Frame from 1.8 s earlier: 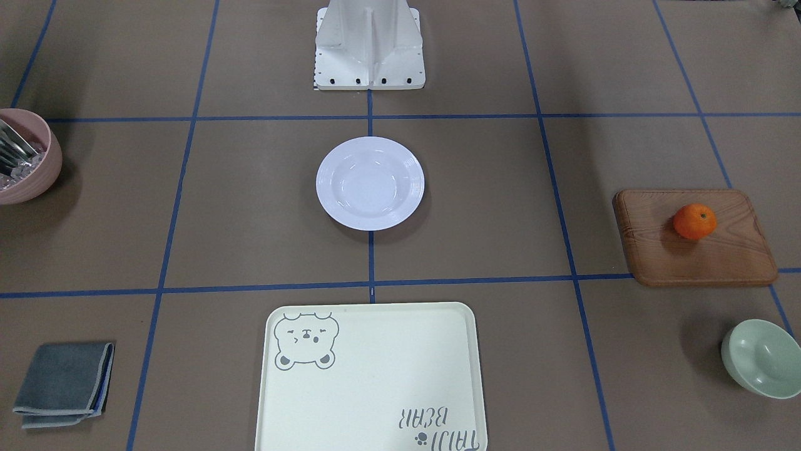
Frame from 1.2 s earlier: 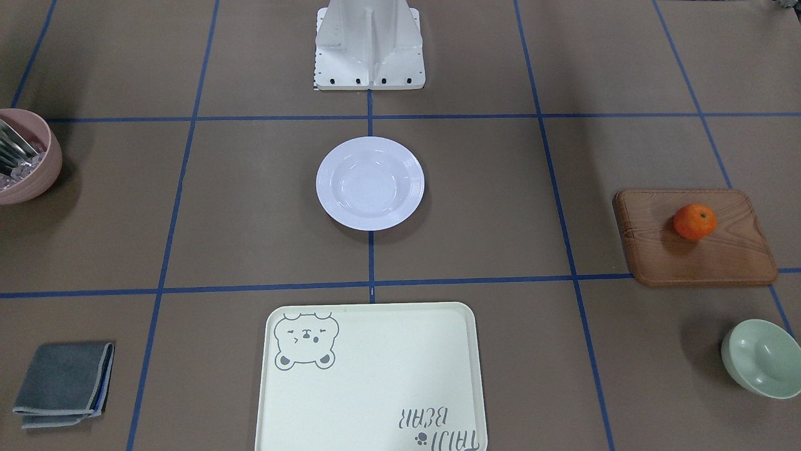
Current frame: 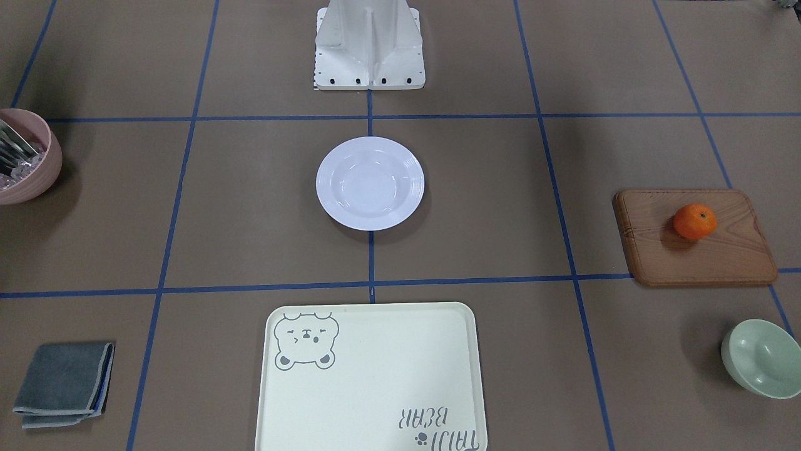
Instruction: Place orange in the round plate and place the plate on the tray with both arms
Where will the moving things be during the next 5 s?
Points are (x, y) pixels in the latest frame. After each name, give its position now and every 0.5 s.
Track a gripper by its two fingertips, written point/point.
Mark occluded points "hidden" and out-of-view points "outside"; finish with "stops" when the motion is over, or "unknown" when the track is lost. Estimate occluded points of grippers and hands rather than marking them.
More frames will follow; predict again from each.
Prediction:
orange: (695, 222) (695, 222) (695, 222) (695, 222) (695, 222) (694, 222) (692, 224) (653, 229) (609, 232) (498, 209) (397, 188)
robot's left gripper: outside outside outside/(763, 206) (765, 214)/(719, 206) (729, 217)/(686, 211) (717, 221)/(676, 215) (705, 225)/(674, 220) (688, 225)/(655, 218) (624, 232)/(589, 228) (495, 212)/(460, 212) (410, 186)/(377, 187)
robot's right gripper: outside outside outside outside outside outside outside outside (50, 176)/outside (113, 172)/(74, 187) (185, 186)/(149, 194)

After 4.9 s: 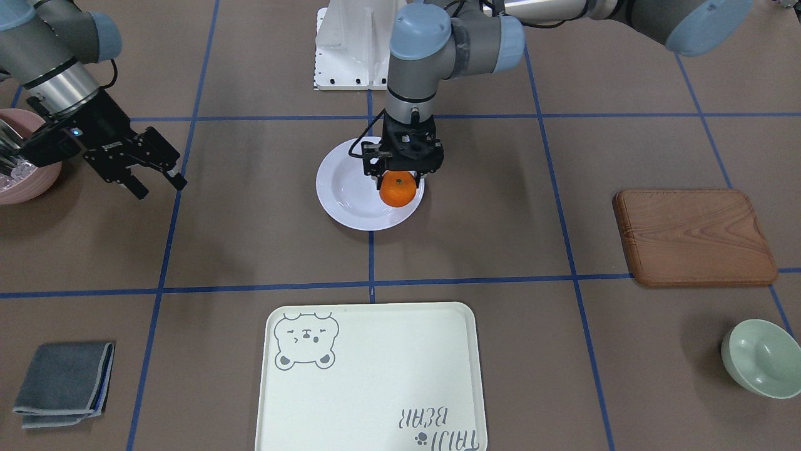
orange: (398, 188) (386, 185) (375, 182) stops
robot's left gripper: (415, 187)/(382, 188) (392, 180)/(361, 181) (389, 173)/(347, 172) (440, 183)/(393, 178) (605, 228)/(551, 221) (775, 232)/(721, 228) outside outside stops
robot's right gripper: (178, 185)/(142, 194) (223, 186)/(188, 193) (244, 181)/(210, 187) (274, 166)/(244, 171) (311, 150)/(286, 153) (323, 141)/(300, 145) (325, 139)/(301, 144) (334, 143)/(313, 145) (348, 146)/(324, 146) (347, 152)/(325, 152) (347, 160)/(328, 159)

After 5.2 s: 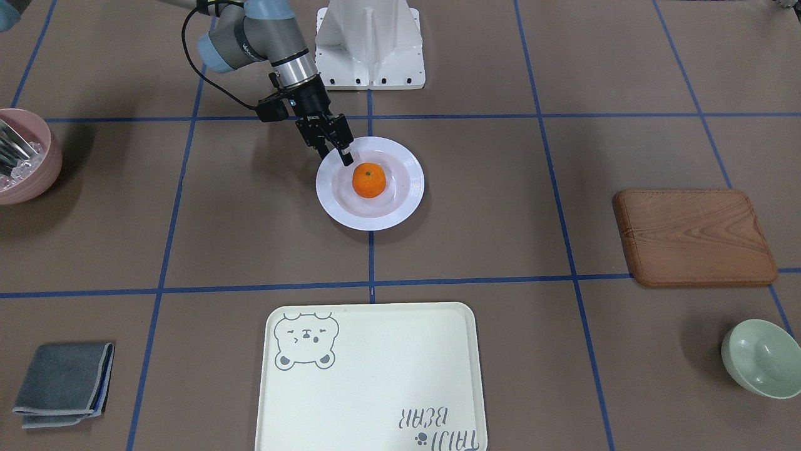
orange: (369, 180) (375, 181) (381, 182) (384, 186) (387, 189) (389, 217) (387, 295) (386, 346) (384, 357) (382, 367) (380, 373)
white round plate: (370, 183) (376, 184) (381, 186) (383, 189) (386, 193) (388, 220) (386, 297) (385, 348) (384, 358) (383, 369) (382, 376)
robot's right gripper: (349, 163)/(330, 162) (349, 166)/(343, 166) (352, 160)/(348, 160) (357, 151)/(355, 151) (358, 150)/(357, 150) (352, 170)/(352, 171) (353, 250)/(352, 249) (372, 312)/(371, 311) (369, 330)/(368, 328) (361, 321)/(353, 312) (346, 298)/(318, 286)

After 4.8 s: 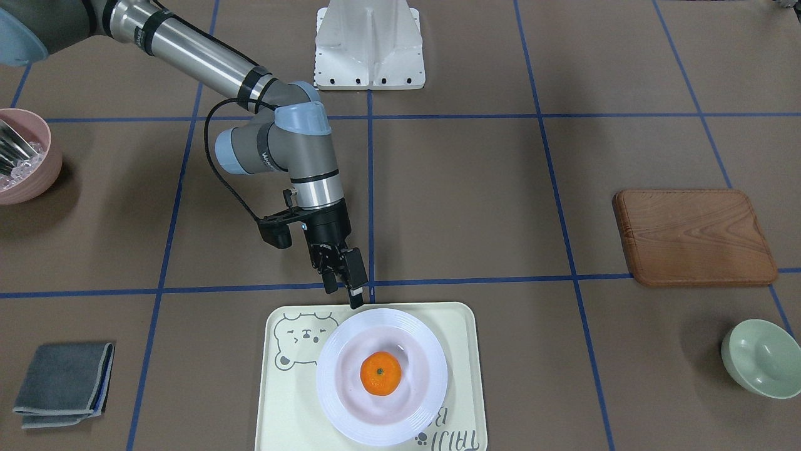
robot's right gripper: (354, 305)/(332, 292) (311, 294)/(274, 284) (183, 284)/(130, 281) outside outside outside outside outside stops

